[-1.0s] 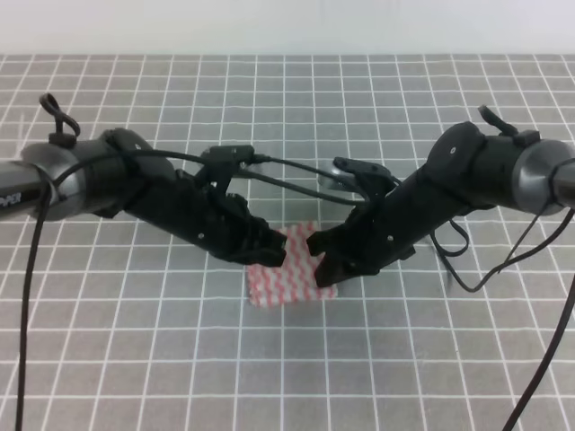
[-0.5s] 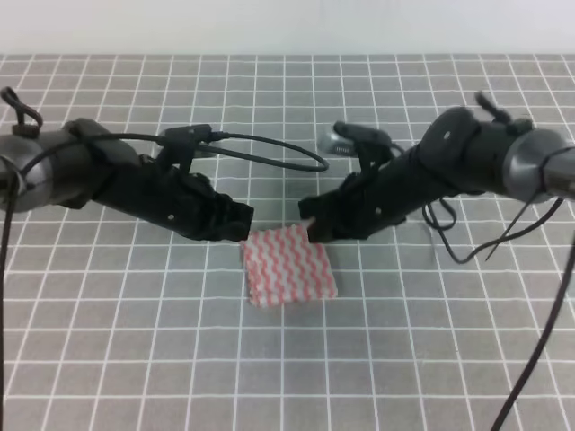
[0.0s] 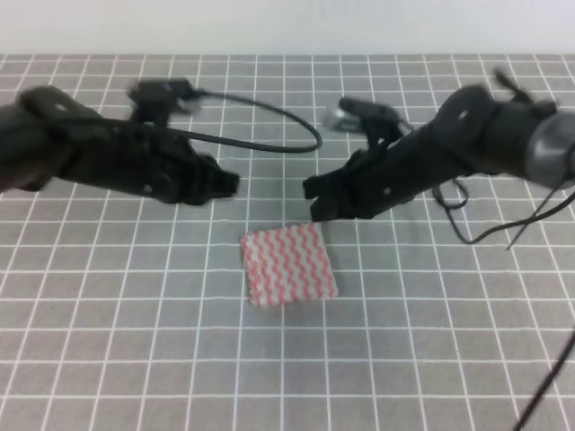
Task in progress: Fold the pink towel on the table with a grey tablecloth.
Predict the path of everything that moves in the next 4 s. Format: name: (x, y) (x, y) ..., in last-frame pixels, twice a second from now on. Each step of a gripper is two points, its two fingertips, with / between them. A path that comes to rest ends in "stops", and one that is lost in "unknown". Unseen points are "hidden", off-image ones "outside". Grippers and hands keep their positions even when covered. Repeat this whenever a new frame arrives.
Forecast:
left gripper: (238, 178)/(234, 193) (116, 174)/(119, 233) (15, 290)/(21, 306) outside outside outside (5, 348)/(15, 360) (5, 348)/(15, 360) (7, 358)/(15, 369)
right gripper: (304, 187)/(313, 215) (363, 197)/(370, 224) (466, 258)/(468, 276) (553, 286)/(549, 304) outside outside outside outside outside

